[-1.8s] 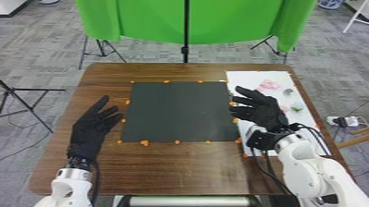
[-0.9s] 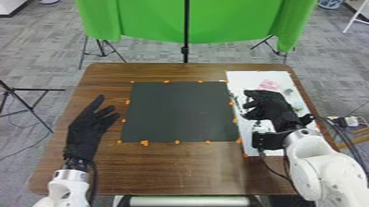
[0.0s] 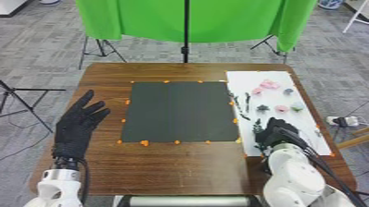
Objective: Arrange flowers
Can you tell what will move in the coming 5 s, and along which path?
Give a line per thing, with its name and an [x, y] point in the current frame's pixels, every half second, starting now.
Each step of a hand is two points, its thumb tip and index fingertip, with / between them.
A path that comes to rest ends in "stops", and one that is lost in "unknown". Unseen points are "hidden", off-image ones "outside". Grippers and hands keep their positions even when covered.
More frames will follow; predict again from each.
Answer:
green leafy sprig: [259, 137] hidden [261, 136] hidden hidden hidden [147, 129] stops
left hand: [72, 109]/[92, 91] [70, 109]/[91, 91] [65, 109]/[85, 91] [68, 94]/[88, 77] [71, 80]/[92, 64] [73, 71]/[93, 56] [73, 73]/[94, 57] [67, 79]/[88, 63] [53, 95]/[75, 77] [46, 107]/[68, 90] [46, 106]/[67, 89]
right hand: [257, 139]/[265, 129] [254, 137]/[258, 129] [258, 131]/[264, 123] [218, 124]/[221, 116] [177, 117]/[178, 109] [150, 117]/[148, 108] [144, 122]/[143, 114] [142, 119]/[147, 107] [179, 101]/[192, 86] [266, 99]/[283, 88] [305, 133]/[321, 125]

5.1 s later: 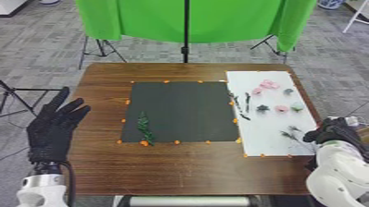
branching sprig with green buds: [303, 139] [303, 139] [288, 116] [190, 109] [170, 127] stops
left hand: [46, 106]/[67, 88] [47, 105]/[68, 87] [43, 106]/[64, 88] [42, 106]/[64, 87] [39, 103]/[62, 85] [51, 98]/[73, 81] [54, 97]/[77, 80] [50, 102]/[72, 85] [47, 105]/[69, 87] [50, 105]/[72, 87] [50, 103]/[72, 85]
right hand: [304, 139]/[318, 130] [304, 141]/[311, 135] [293, 119]/[301, 112] [194, 111]/[199, 103] [174, 124]/[176, 116] [172, 125]/[175, 117] [167, 125]/[170, 118] [163, 117]/[172, 103] [229, 91]/[242, 83] [238, 109]/[246, 101] [235, 108]/[242, 101]

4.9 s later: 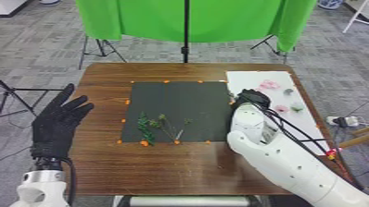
dark green forked stem: [240, 106] [241, 107] [241, 108] [241, 109] [240, 109] hidden [238, 106] [213, 116] [203, 122] [202, 124] [202, 126]
left hand: [50, 103]/[72, 85] [50, 104]/[72, 86] [49, 105]/[71, 87] [47, 106]/[69, 88] [46, 106]/[68, 88] [45, 105]/[67, 87] [43, 108]/[65, 90] stops
right hand: [234, 108]/[240, 101] [239, 108]/[246, 101] [243, 107]/[250, 100] [239, 108]/[246, 100] [233, 109]/[239, 101] [233, 104]/[239, 97] [234, 95]/[240, 88] [212, 101]/[218, 94] [203, 108]/[209, 100] [203, 114]/[209, 107] [203, 121]/[209, 113]

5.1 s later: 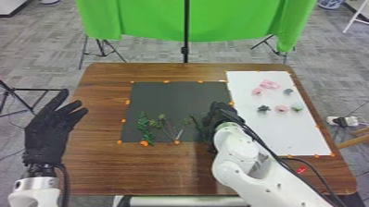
left hand: [44, 109]/[66, 90] [44, 107]/[67, 89] [45, 106]/[68, 87] [45, 105]/[68, 86] [43, 104]/[65, 86] [34, 94]/[58, 75] [21, 72]/[47, 51] [27, 70]/[53, 50] [30, 74]/[55, 54] [35, 87]/[58, 68] [39, 100]/[61, 81]
right hand: [203, 122]/[209, 114] [220, 118]/[226, 110] [237, 113]/[243, 106] [251, 108]/[258, 101] [243, 101]/[248, 95] [177, 103]/[177, 95] [113, 121]/[108, 109] [118, 128]/[113, 117] [128, 129]/[124, 115] [178, 122]/[179, 110] [227, 115]/[233, 106]

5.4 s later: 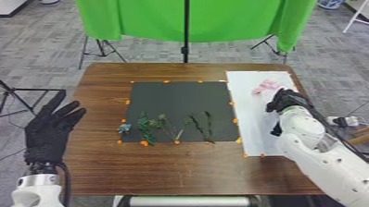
white flower with green base: hidden hidden [297, 108] [297, 108] [297, 108] [297, 108] [297, 108] hidden hidden [297, 108] [284, 109]
left hand: [43, 110]/[63, 91] [44, 110]/[65, 92] [41, 111]/[61, 93] [43, 100]/[64, 83] [44, 85]/[66, 68] [44, 79]/[67, 61] [40, 105]/[62, 88] [47, 116]/[67, 99] [53, 125]/[71, 109] [53, 125]/[71, 109] [54, 122]/[72, 106]
right hand: [267, 109]/[277, 102] [272, 106]/[278, 100] [251, 93]/[255, 87] [167, 93]/[168, 84] [140, 101]/[139, 90] [134, 104]/[133, 91] [146, 82]/[149, 63] [221, 86]/[228, 73] [283, 93]/[293, 84] [292, 107]/[302, 100] [280, 109]/[287, 103]

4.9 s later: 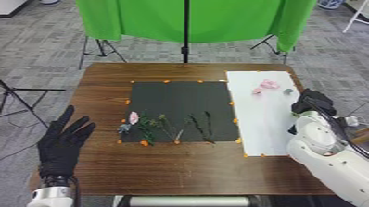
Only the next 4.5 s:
white flower with green base: [297, 110] [234, 106] [170, 103] hidden [156, 120] stops
small pink flower: [257, 91] [257, 91] [257, 91] [257, 91] [257, 91] [257, 91] [257, 91] hidden hidden [197, 86]
left hand: [54, 123]/[72, 106] [56, 119]/[74, 103] [58, 114]/[77, 99] [62, 111]/[80, 97] [61, 110]/[79, 95] [59, 115]/[77, 100] [58, 119]/[77, 104] [61, 119]/[80, 105] [58, 118]/[77, 104] [56, 118]/[75, 103]
right hand: [292, 109]/[300, 103] [229, 106]/[234, 99] [167, 102]/[169, 95] [155, 113]/[156, 105] [153, 114]/[155, 102] [211, 95]/[217, 84] [256, 82]/[265, 72] [249, 94]/[257, 85] [249, 93]/[255, 87] [219, 88]/[223, 82]

